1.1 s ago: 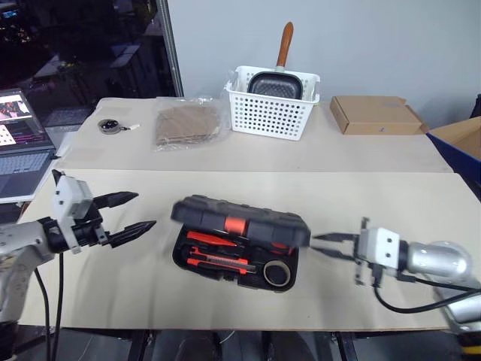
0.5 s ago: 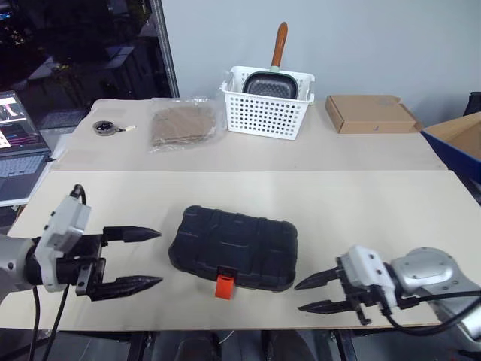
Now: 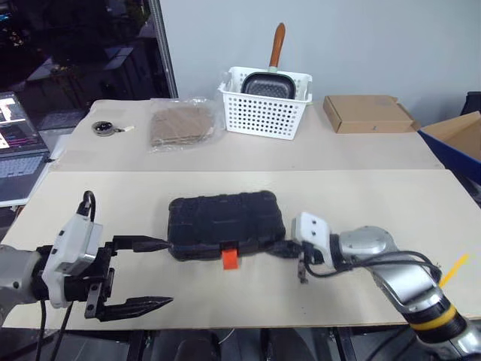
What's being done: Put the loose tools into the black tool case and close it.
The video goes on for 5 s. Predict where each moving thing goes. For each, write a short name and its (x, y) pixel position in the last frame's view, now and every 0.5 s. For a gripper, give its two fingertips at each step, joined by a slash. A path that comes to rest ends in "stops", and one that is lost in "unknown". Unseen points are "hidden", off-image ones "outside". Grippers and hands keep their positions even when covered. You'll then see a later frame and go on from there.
black tool case with orange latch: (226, 226) (210, 200) (210, 200) (210, 200) (210, 200) (209, 200) (206, 200) (206, 200) (206, 200) (203, 198) (200, 197)
left gripper: (172, 245)/(174, 299) (188, 209)/(204, 242) (183, 215)/(200, 242) (181, 217)/(198, 241) (181, 217)/(198, 241) (182, 217)/(199, 241) (183, 217)/(200, 241) (185, 217)/(203, 241) stops
right gripper: (261, 246)/(265, 251) (252, 200)/(255, 204) (245, 211)/(236, 225) (239, 216)/(227, 230) (238, 219)/(230, 229) (236, 219)/(229, 228) (233, 216)/(226, 224) (236, 211)/(225, 222) (232, 214)/(225, 225) (234, 211)/(228, 218) (232, 208)/(227, 213)

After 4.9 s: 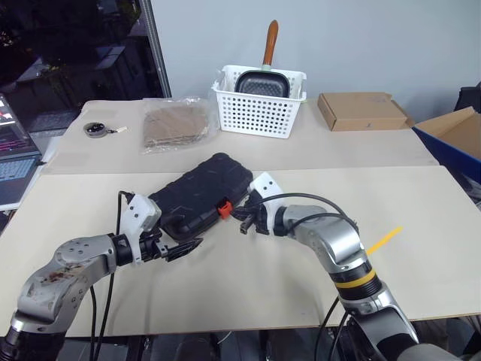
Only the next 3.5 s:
left gripper: (185, 216)/(203, 238) (184, 216)/(202, 238) (184, 215)/(202, 236) (184, 214)/(202, 236) (184, 215)/(202, 237) (182, 216)/(201, 237) (179, 216)/(199, 238) (171, 213)/(194, 235)
right gripper: (234, 209)/(229, 214) (224, 207)/(221, 211) (222, 206)/(219, 209) (219, 196)/(218, 199) (216, 195)/(216, 198) (215, 197)/(214, 200) (222, 200)/(220, 205) (255, 204)/(247, 216)

